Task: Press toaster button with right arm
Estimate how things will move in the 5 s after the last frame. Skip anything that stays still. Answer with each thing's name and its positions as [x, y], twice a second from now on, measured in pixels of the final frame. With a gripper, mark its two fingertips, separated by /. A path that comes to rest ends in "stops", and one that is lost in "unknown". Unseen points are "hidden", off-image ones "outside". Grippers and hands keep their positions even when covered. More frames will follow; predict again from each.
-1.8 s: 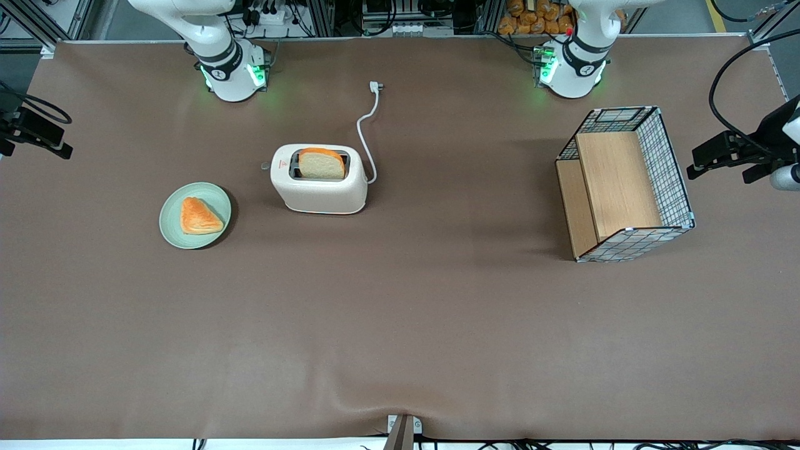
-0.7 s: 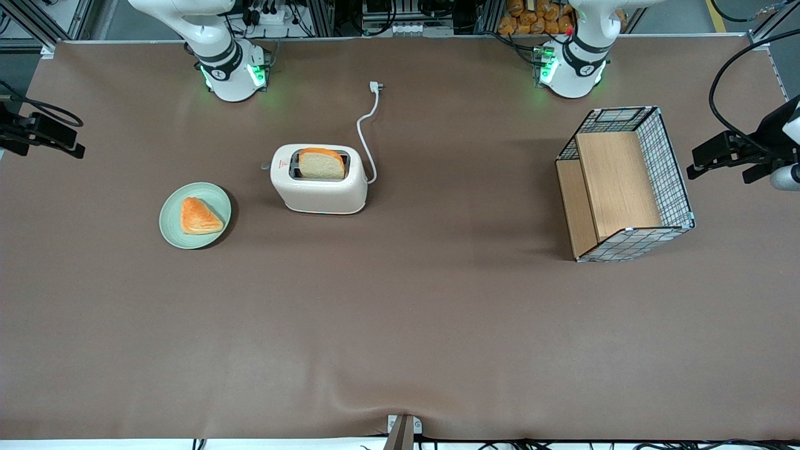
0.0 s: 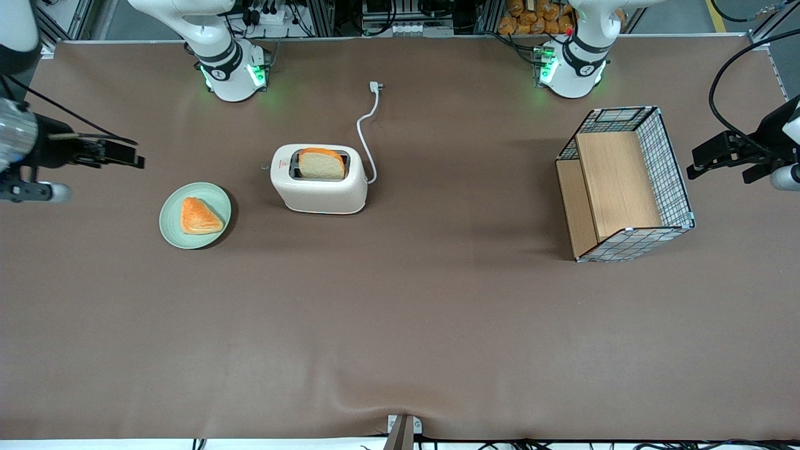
gripper: [105, 164]/[144, 164] [174, 158]/[191, 160] [222, 160]/[222, 160] [244, 161]/[244, 161] [256, 159]/[256, 159] [262, 163]/[263, 163] [263, 166]/[263, 166] [263, 168]/[263, 168] [264, 170]/[264, 170] stops

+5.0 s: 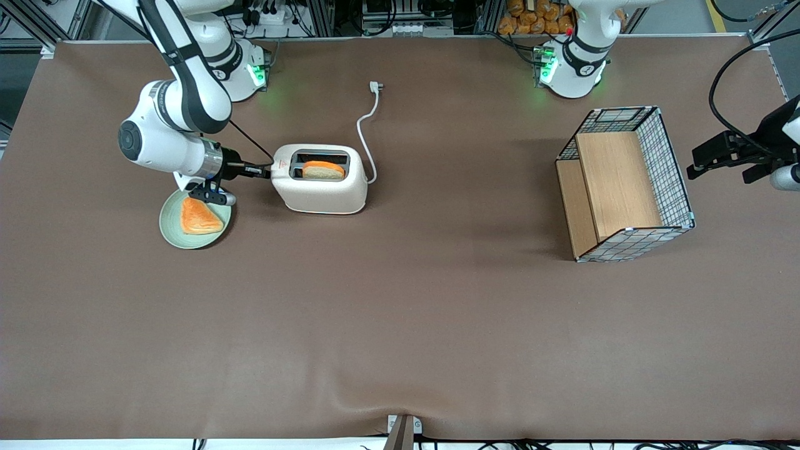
gripper: [268, 174]/[268, 174] [269, 176]/[269, 176] [269, 177]/[270, 177] [270, 178]/[270, 178] [270, 178]/[270, 178] [270, 178]/[270, 178] [270, 178]/[270, 178] [270, 177]/[270, 177] [269, 177]/[270, 177] [261, 180]/[261, 180] [240, 180]/[255, 179]

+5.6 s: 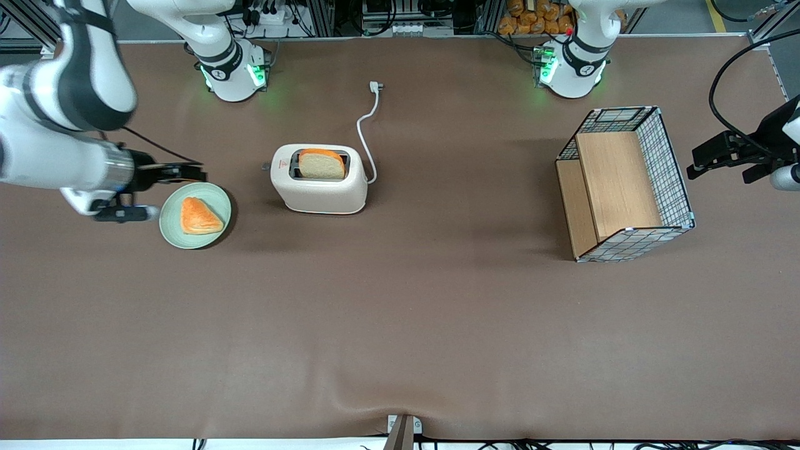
gripper: [172, 179]/[205, 177] [77, 181]/[121, 180] [18, 164]/[71, 166] [20, 155]/[72, 158] [15, 154]/[68, 158] [22, 148]/[75, 151] [21, 147]/[75, 150] stops

